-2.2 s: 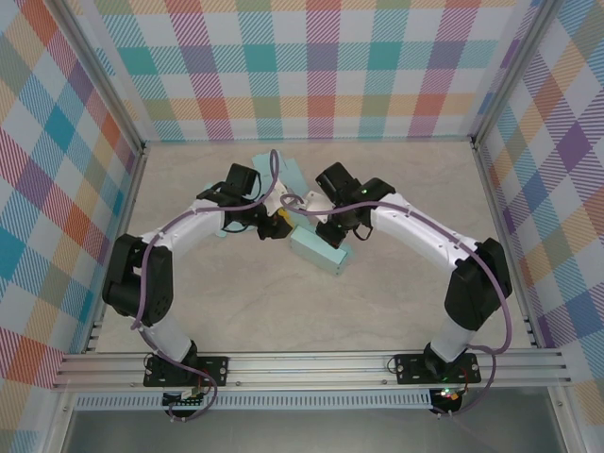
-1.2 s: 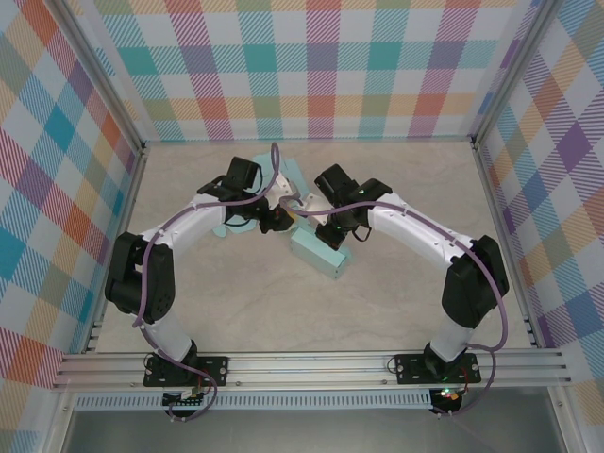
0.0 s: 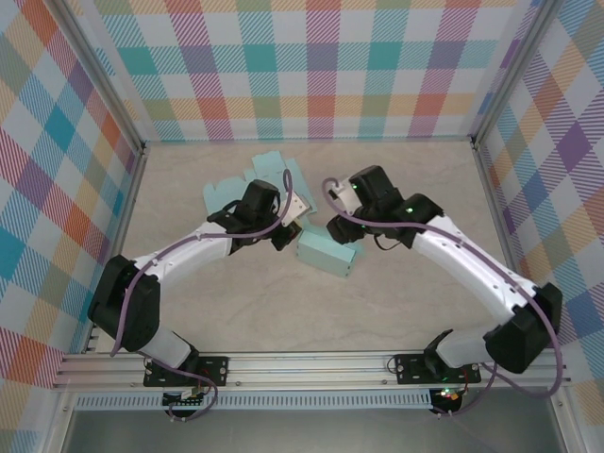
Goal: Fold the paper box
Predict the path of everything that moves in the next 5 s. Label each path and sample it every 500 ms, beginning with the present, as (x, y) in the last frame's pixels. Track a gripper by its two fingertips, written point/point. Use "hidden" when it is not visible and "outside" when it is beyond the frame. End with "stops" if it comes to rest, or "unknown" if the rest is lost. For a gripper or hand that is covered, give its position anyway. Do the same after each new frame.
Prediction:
light blue folded paper box: (328, 250) (333, 251) (334, 250) (336, 249) (337, 247) (337, 247) (337, 247) (337, 246) (336, 248) (336, 250) (342, 245)
robot's left gripper: (299, 228)/(299, 228) (305, 232)/(305, 232) (303, 236)/(303, 236) (307, 230)/(307, 230) (308, 230)/(309, 230) (309, 230)/(309, 230) (308, 229)/(308, 230) (310, 231)/(310, 231) (309, 232)/(309, 232) (308, 235)/(308, 235) (310, 241)/(310, 241)
robot's right gripper: (334, 227)/(350, 216) (361, 240)/(377, 238) (363, 243)/(373, 241) (368, 235)/(380, 232) (366, 236)/(379, 233) (368, 242)/(372, 241) (365, 241)/(365, 241) (365, 237)/(365, 237) (363, 236)/(364, 236) (364, 239)/(364, 239) (366, 247)/(366, 247)

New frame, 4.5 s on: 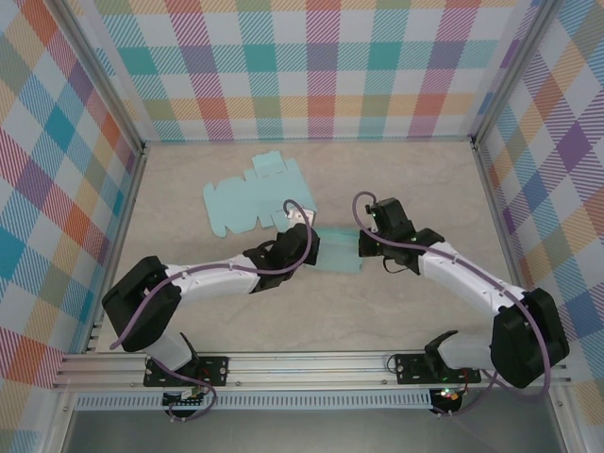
light blue folded paper box: (336, 250) (342, 245) (347, 241) (350, 239) (348, 241) (342, 243) stops
robot's left gripper: (308, 235)/(308, 235) (310, 241)/(310, 241) (321, 230)/(321, 230) (320, 228)/(326, 230) (314, 228)/(336, 234) (297, 215)/(323, 213) (306, 225)/(324, 222) (307, 229)/(322, 226) (308, 229)/(322, 226) (308, 230)/(322, 226) (305, 236)/(319, 232)
robot's right gripper: (364, 239)/(364, 239) (366, 247)/(366, 247) (374, 237)/(375, 236) (375, 233)/(375, 233) (371, 233)/(371, 233) (369, 234)/(370, 234) (368, 238)/(371, 237) (360, 235)/(374, 233) (366, 225)/(382, 227) (367, 231)/(372, 233) (367, 232)/(372, 233)

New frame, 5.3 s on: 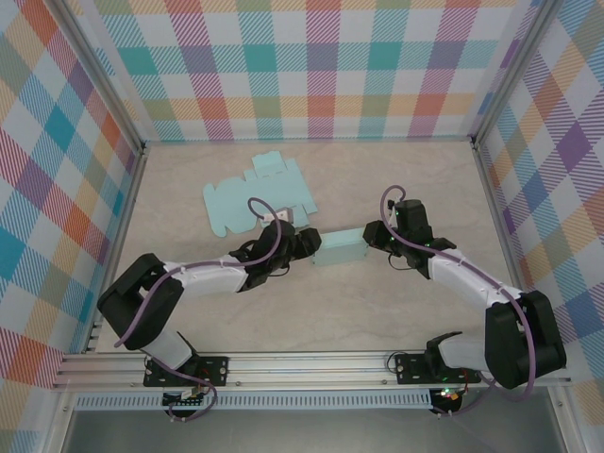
light blue folded paper box: (340, 246) (340, 247) (340, 246) (342, 248) (342, 247) (342, 248) (343, 244) (354, 221) (381, 201) stops
robot's left gripper: (299, 240)/(315, 234) (299, 243)/(315, 239) (307, 244)/(311, 242) (299, 240)/(315, 240) (314, 224)/(327, 243) (332, 223)/(336, 250) (329, 232)/(330, 251) (334, 218)/(336, 230) (371, 190)/(372, 202) (365, 188)/(365, 210) (341, 193)/(350, 225)
robot's right gripper: (367, 231)/(371, 233) (367, 231)/(371, 233) (367, 232)/(370, 233) (368, 236)/(375, 239) (365, 229)/(379, 232) (373, 227)/(405, 232) (387, 226)/(420, 233) (397, 227)/(430, 235) (410, 223)/(443, 232) (413, 223)/(446, 232) (409, 219)/(442, 230)

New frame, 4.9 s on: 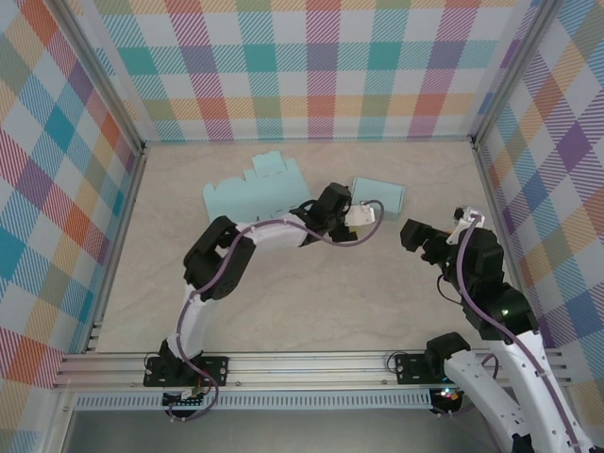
light blue die-cut box blank: (260, 196) (260, 196) (260, 196) (260, 196) (258, 195) (256, 193) (255, 192) (269, 208) (282, 224) (293, 237) (293, 237)
robot's left gripper: (349, 196)/(354, 227) (275, 180)/(307, 199) (200, 232)/(234, 222) (187, 252)/(222, 239) (187, 253)/(221, 240) (188, 256)/(222, 243) (186, 259)/(220, 246) (190, 259)/(224, 247) (222, 227)/(256, 224) (246, 166)/(271, 175) (273, 168)/(284, 189)
robot's right gripper: (410, 221)/(443, 232) (370, 208)/(401, 216) (313, 224)/(333, 233) (296, 221)/(310, 232) (292, 219)/(303, 228) (297, 218)/(301, 220) (299, 215)/(300, 215) (312, 230)/(313, 230) (339, 236)/(340, 236) (344, 232)/(345, 232) (344, 231)/(345, 231)

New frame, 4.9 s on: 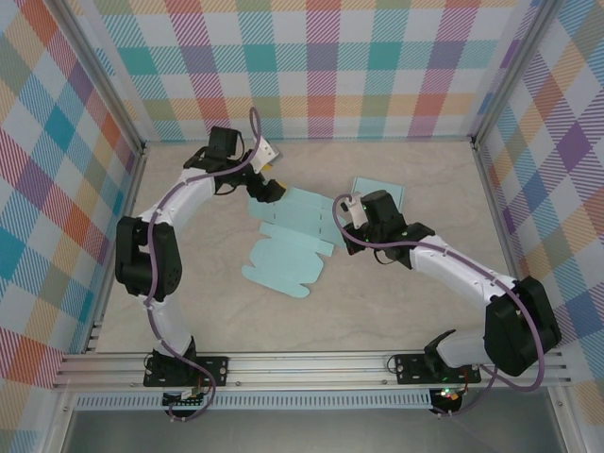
light blue die-cut box blank: (293, 237) (293, 237) (297, 240) (309, 243) (322, 246) (327, 249) (328, 251) (329, 253) (334, 255) stops
robot's left gripper: (271, 167)/(285, 188) (273, 177)/(280, 197) (278, 189)/(280, 197) (283, 208)/(283, 208) (288, 210)/(288, 210) (299, 215)/(299, 216) (302, 214)/(302, 215) (300, 223)/(300, 223) stops
robot's right gripper: (344, 231)/(345, 231) (344, 231)/(345, 231) (346, 230)/(346, 230) (354, 229)/(355, 229) (372, 211)/(395, 216) (355, 189)/(372, 197) (342, 202)/(358, 209) (344, 211)/(350, 215) (367, 230)/(378, 235) (369, 249)/(381, 253) (366, 240)/(378, 244)

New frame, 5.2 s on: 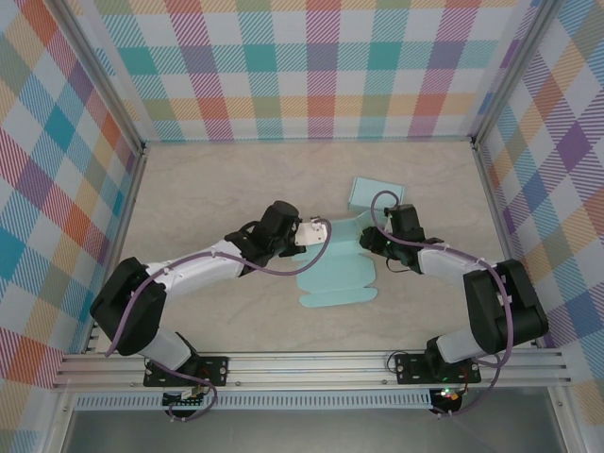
robot's right gripper: (363, 238)/(373, 242) (357, 233)/(364, 236) (356, 239)/(363, 243) (389, 231)/(400, 238) (398, 220)/(407, 227) (394, 210)/(402, 215) (384, 209)/(390, 214) (376, 218)/(382, 223) (367, 234)/(374, 238) (362, 237)/(372, 240) (358, 238)/(369, 240)

